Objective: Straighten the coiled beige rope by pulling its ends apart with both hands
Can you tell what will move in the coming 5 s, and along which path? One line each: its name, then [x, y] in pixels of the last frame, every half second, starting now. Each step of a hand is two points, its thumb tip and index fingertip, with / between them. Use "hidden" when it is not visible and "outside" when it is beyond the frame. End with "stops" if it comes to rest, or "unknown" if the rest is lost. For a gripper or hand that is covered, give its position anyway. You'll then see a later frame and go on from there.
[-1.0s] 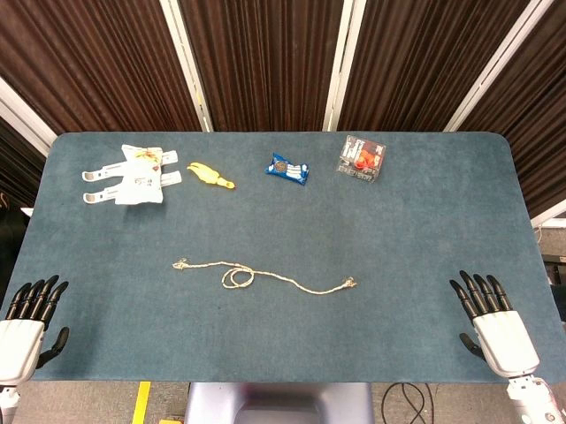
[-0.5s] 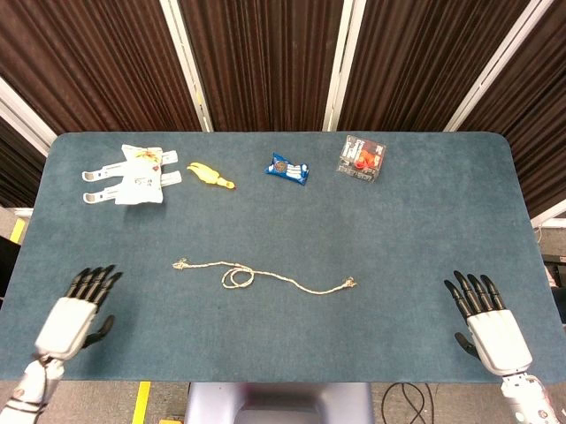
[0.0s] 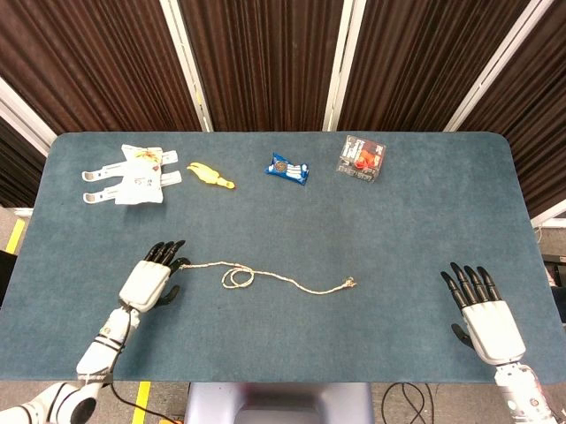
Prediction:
beige rope: [256, 276] [256, 276] [256, 276] [256, 276] [255, 276] [252, 276] [251, 276] [251, 276] [250, 277] [260, 279] [276, 266]
left robot hand: [178, 286]/[188, 262] [184, 275]/[190, 260] [186, 270]/[189, 264] [183, 270]/[186, 265] [178, 270]/[181, 265] [173, 271]/[175, 266] [170, 270]/[173, 265] [170, 270]/[173, 264] [166, 267]/[168, 262] [147, 263]/[149, 257] [128, 265]/[129, 260]
right robot hand: [453, 325]/[442, 272] [448, 324]/[436, 271] [448, 324]/[435, 271] [435, 321]/[419, 271] [387, 303]/[371, 271] [343, 282]/[337, 272] [341, 281]/[335, 270] [341, 282]/[336, 272] [345, 279]/[340, 269] [381, 263]/[375, 252] [429, 256]/[425, 242]

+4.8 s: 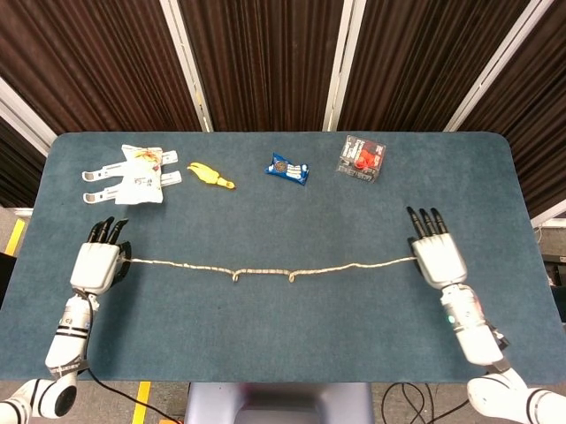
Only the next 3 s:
beige rope: [268, 270] [289, 260] [294, 261] [294, 270] [296, 273] stops
left robot hand: [127, 262]/[129, 257] [129, 269]/[130, 263] [130, 269]/[132, 263] [129, 272]/[131, 267] [127, 274]/[131, 249] [117, 282]/[121, 240] [85, 312]/[82, 263]
right robot hand: [416, 255]/[410, 242] [450, 256]/[447, 242] [461, 259]/[457, 245] [463, 266]/[460, 253] [464, 267]/[458, 241] [466, 275]/[460, 237] [475, 304]/[471, 257]

